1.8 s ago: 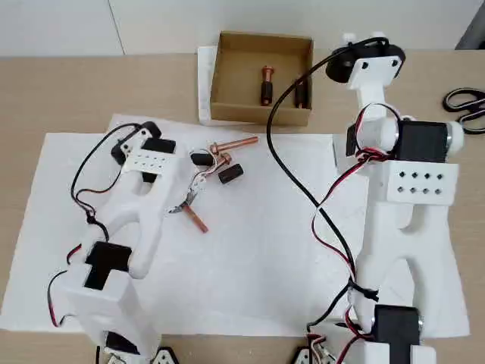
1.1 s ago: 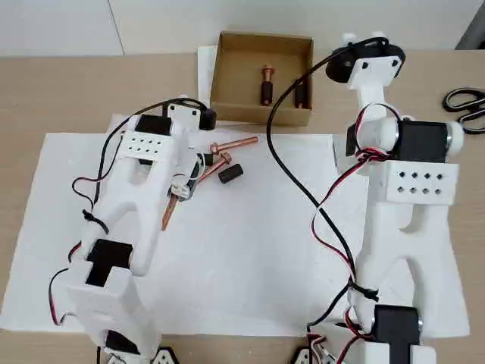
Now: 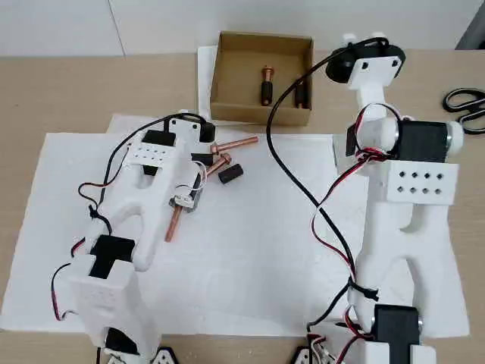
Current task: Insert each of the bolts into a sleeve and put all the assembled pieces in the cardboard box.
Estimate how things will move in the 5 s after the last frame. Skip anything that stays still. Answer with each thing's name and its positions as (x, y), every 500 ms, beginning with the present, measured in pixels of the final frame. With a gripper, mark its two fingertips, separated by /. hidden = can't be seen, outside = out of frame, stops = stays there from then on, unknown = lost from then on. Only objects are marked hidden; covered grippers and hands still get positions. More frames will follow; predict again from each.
copper bolt: (175, 220) (154, 201) (134, 183) (121, 170) (124, 157) (147, 155) (181, 153) (188, 148) (216, 151) (239, 157) (239, 159)
black sleeve: hidden hidden hidden (366, 192) (340, 193) (293, 197) (251, 213) stops
left gripper: (174, 204)/(185, 208) (151, 187)/(164, 190) (128, 171)/(142, 172) (113, 157)/(129, 157) (115, 145)/(132, 145) (138, 146)/(155, 143) (173, 144)/(191, 140) (182, 139)/(199, 135) (209, 142)/(227, 140) (232, 149)/(249, 148) (231, 150)/(249, 150)
right gripper: (346, 158)/(363, 158) (352, 169)/(370, 168) (357, 180)/(377, 179) (356, 191)/(376, 190) (330, 192)/(349, 189) (284, 198)/(301, 192) (244, 217)/(259, 208) (242, 215)/(257, 207) stops

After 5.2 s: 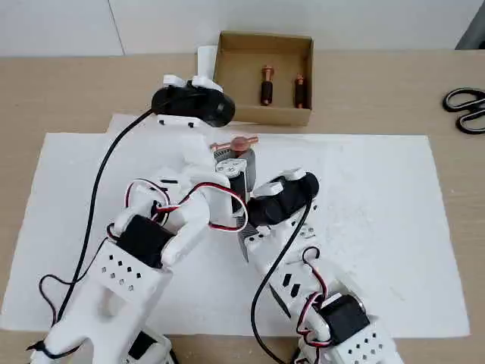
copper bolt: (239, 160) (239, 167) (240, 174) (240, 181) (240, 184) (240, 186) (242, 189) hidden (246, 210) (276, 196) (316, 117)
black sleeve: (249, 210) (249, 210) (249, 210) (249, 210) (249, 210) (249, 210) (249, 210) (249, 210) (249, 211) (278, 199) (316, 120)
left gripper: (231, 151)/(249, 151) (231, 158)/(250, 158) (232, 166)/(250, 166) (232, 174)/(250, 174) (232, 177)/(250, 177) (232, 178)/(250, 179) (234, 181)/(252, 183) (225, 184)/(254, 188) (201, 181)/(242, 182) (140, 178)/(185, 177) (116, 184)/(160, 183)
right gripper: (240, 213)/(256, 206) (240, 213)/(256, 206) (240, 213)/(256, 206) (240, 213)/(256, 206) (239, 214)/(255, 206) (239, 214)/(255, 206) (240, 213)/(256, 206) (240, 214)/(256, 206) (240, 214)/(256, 206) (269, 199)/(286, 193) (307, 122)/(325, 120)

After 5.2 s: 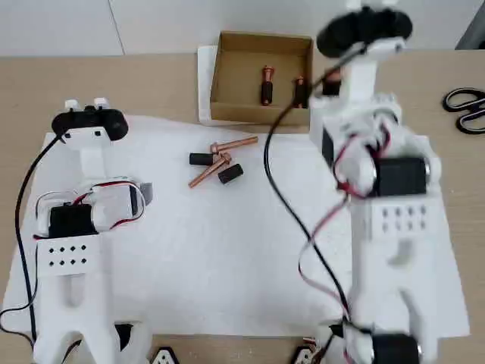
copper bolt: (332, 85) (305, 62) (294, 67) (288, 71) (283, 74) (277, 74) hidden hidden hidden hidden (289, 89)
black sleeve: (331, 89) hidden hidden hidden (281, 77) (278, 75) hidden hidden (289, 99) stops
left gripper: (106, 186)/(150, 185) (105, 185)/(149, 184) (105, 185)/(149, 184) (105, 185)/(149, 184) (105, 185)/(149, 184) (106, 185)/(149, 184) (106, 185)/(150, 184) (106, 185)/(150, 184) (103, 185)/(147, 183) (44, 192)/(84, 178) (8, 200)/(47, 180)
right gripper: (323, 91)/(340, 91) (298, 67)/(311, 66) (287, 71)/(301, 71) (282, 74)/(295, 73) (276, 78)/(290, 76) (271, 78)/(288, 76) (270, 77)/(294, 75) (271, 71)/(297, 69) (277, 69)/(304, 67) (293, 77)/(323, 74) (296, 142)/(326, 138)

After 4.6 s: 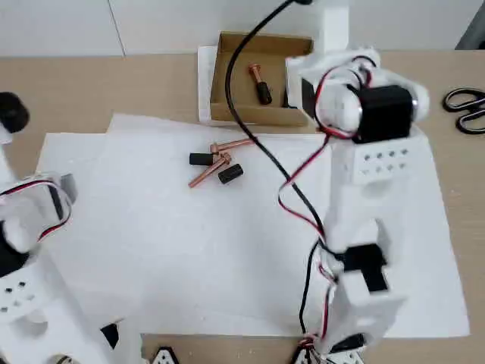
left gripper: (29, 193)/(69, 177) (3, 202)/(41, 180) (58, 203)/(103, 194) (87, 203)/(132, 199) (92, 202)/(138, 200) (94, 202)/(140, 200) (103, 200)/(149, 200) (94, 206)/(137, 203) (19, 240)/(53, 216) stops
right gripper: (296, 79)/(327, 76) (296, 158)/(326, 153) (277, 155)/(303, 148) (232, 170)/(255, 157) (226, 169)/(248, 160) (232, 168)/(254, 159) (229, 169)/(252, 160) (221, 168)/(244, 158) (215, 168)/(237, 157) (217, 155)/(240, 148) (218, 141)/(243, 139)

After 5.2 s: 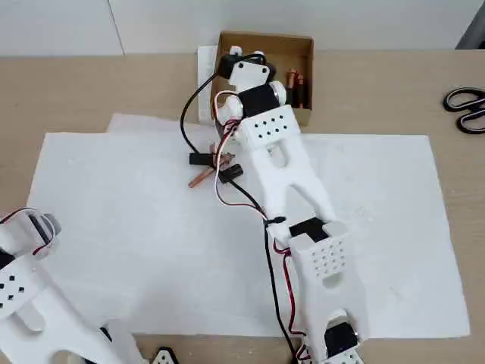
black sleeve: (230, 174) (230, 174) (230, 174) (228, 171) (236, 174) (257, 168) (274, 162) (291, 156) (298, 154) stops
copper bolt: (211, 170) (211, 170) (211, 170) (211, 170) (211, 171) (211, 171) (211, 171) (211, 171) (211, 171) (214, 172) (224, 175)
left gripper: (21, 241)/(56, 218) (21, 241)/(56, 218) (21, 241)/(56, 218) (21, 241)/(56, 218) (21, 241)/(56, 218) (32, 231)/(69, 213) (100, 204)/(135, 198) (168, 178)/(200, 183) (197, 163)/(227, 172) (202, 160)/(228, 168) (213, 169)/(235, 179)
right gripper: (219, 136)/(244, 136) (213, 141)/(239, 150) (217, 165)/(239, 174) (221, 164)/(233, 177) (230, 168)/(239, 180) (252, 162)/(261, 173) (268, 159)/(280, 165) (284, 156)/(298, 156) (290, 155)/(305, 153) stops

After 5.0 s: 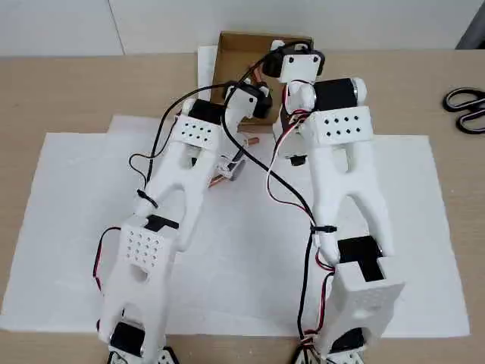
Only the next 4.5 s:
black sleeve: (298, 154) (298, 154) (298, 154) (298, 154) (298, 154) hidden (320, 146) (293, 155) (281, 168) (277, 176)
copper bolt: (224, 175) (227, 171) (232, 168) (220, 155) (175, 155) (146, 165) (147, 170) (183, 153) (196, 124) (200, 105)
left gripper: (213, 169)/(235, 179) (222, 170)/(236, 179) (227, 166)/(238, 174) (215, 153)/(225, 159) (174, 144)/(185, 148) (142, 152)/(154, 154) (142, 155)/(155, 158) (177, 140)/(190, 141) (188, 112)/(205, 113) (192, 93)/(211, 94)
right gripper: (290, 155)/(305, 153) (290, 155)/(305, 153) (290, 155)/(305, 153) (290, 155)/(305, 153) (290, 155)/(305, 153) (304, 154)/(321, 152) (311, 150)/(328, 146) (285, 158)/(302, 153) (273, 171)/(290, 165) (268, 180)/(285, 173)

